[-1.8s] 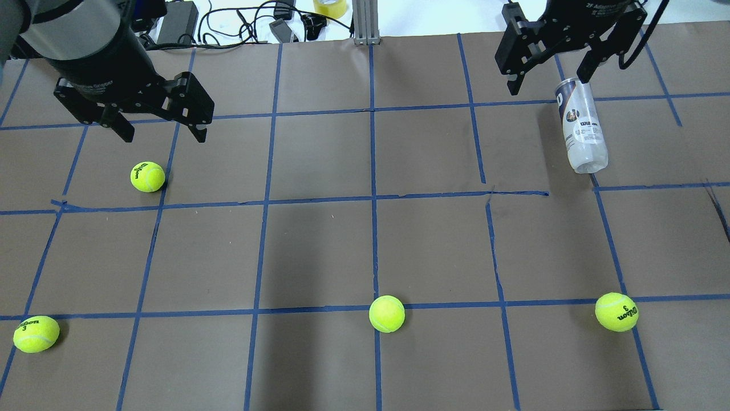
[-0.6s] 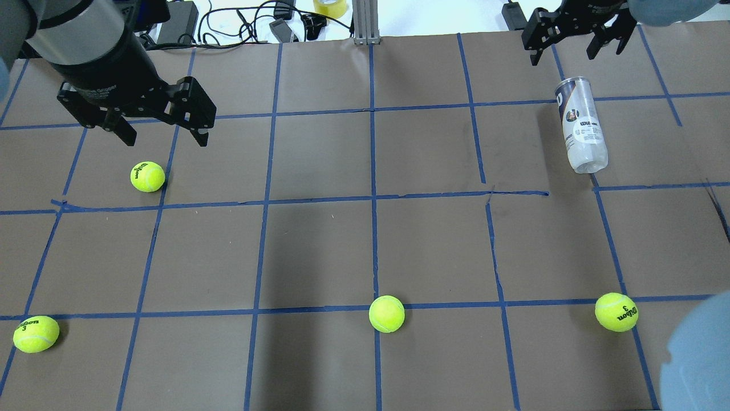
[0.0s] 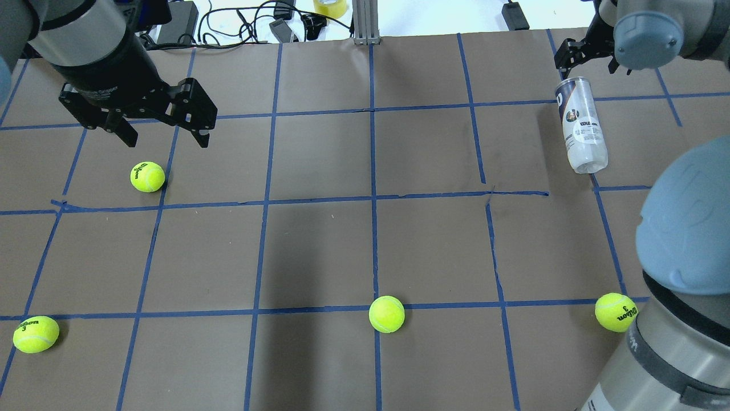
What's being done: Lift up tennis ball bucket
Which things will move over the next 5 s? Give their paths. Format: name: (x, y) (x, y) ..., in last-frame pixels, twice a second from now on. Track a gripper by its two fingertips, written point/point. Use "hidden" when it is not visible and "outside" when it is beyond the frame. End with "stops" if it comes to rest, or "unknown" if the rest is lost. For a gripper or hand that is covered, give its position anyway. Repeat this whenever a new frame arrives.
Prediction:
white and navy tennis ball can: (582, 124) (582, 126) (584, 127) (587, 129) (590, 127) (565, 118) (516, 111) (461, 107) (414, 117) (366, 147) (339, 171)
robot's right gripper: (566, 74)/(610, 69) (563, 91)/(603, 86) (557, 100)/(594, 94) (561, 106)/(596, 100) (564, 105)/(592, 100) (537, 94)/(562, 88) (475, 86)/(498, 74) (412, 93)/(428, 70) (366, 120)/(372, 93) (326, 162)/(324, 136) (303, 190)/(298, 164)

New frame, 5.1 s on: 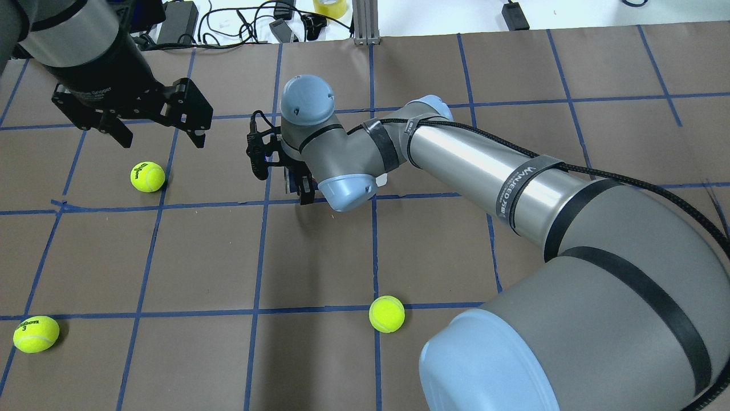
white and navy tennis ball can: (335, 176) (334, 179) (333, 171) (332, 157) (331, 136) (331, 122) (331, 121) (331, 118) (332, 119) (336, 111) (341, 103)
robot's left gripper: (133, 143)/(200, 142) (135, 143)/(201, 142) (136, 142)/(201, 140) (157, 125)/(212, 121) (224, 127)/(264, 116) (250, 115)/(278, 97) (264, 91)/(283, 69) (284, 104)/(296, 79) (291, 114)/(301, 88) (295, 113)/(302, 93) (308, 90)/(308, 90)
robot's right gripper: (302, 193)/(297, 166) (303, 197)/(305, 161) (308, 187)/(313, 150) (335, 154)/(349, 119) (382, 120)/(410, 92) (431, 94)/(466, 71) (462, 81)/(507, 66) (475, 96)/(528, 86) (493, 104)/(551, 92) (513, 111)/(574, 94) (535, 103)/(599, 80)

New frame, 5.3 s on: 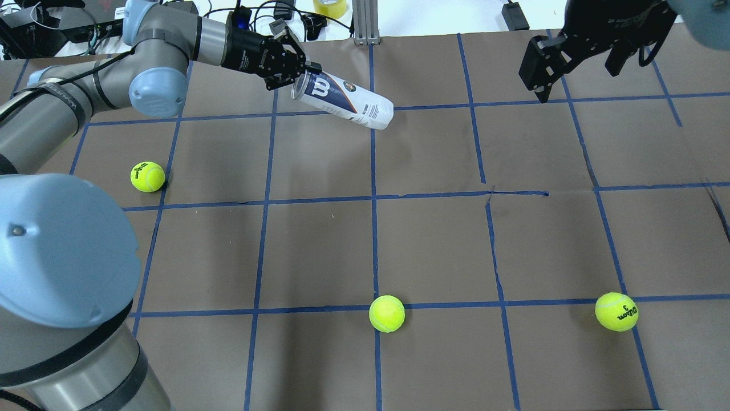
white and navy tennis ball can: (343, 98) (329, 94) (305, 103) (303, 112) stops
robot's left gripper: (319, 71)/(319, 71) (324, 62)/(324, 62) (310, 78)/(310, 78) (313, 91)/(313, 91) (308, 90)/(326, 90) (268, 72)/(322, 73) (204, 140)/(268, 143) (180, 168)/(244, 171) (161, 165)/(225, 168) (151, 160)/(214, 160) (146, 151)/(209, 150)
robot's right gripper: (542, 97)/(607, 73) (539, 89)/(606, 66) (508, 94)/(574, 82) (504, 97)/(569, 89) stops

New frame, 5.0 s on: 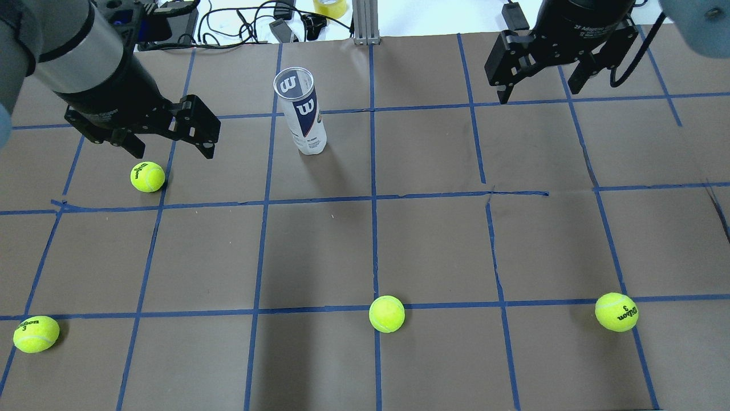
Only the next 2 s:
robot's left gripper: (146, 152)/(209, 151) (146, 106)/(209, 103) (154, 119)/(216, 118) stops

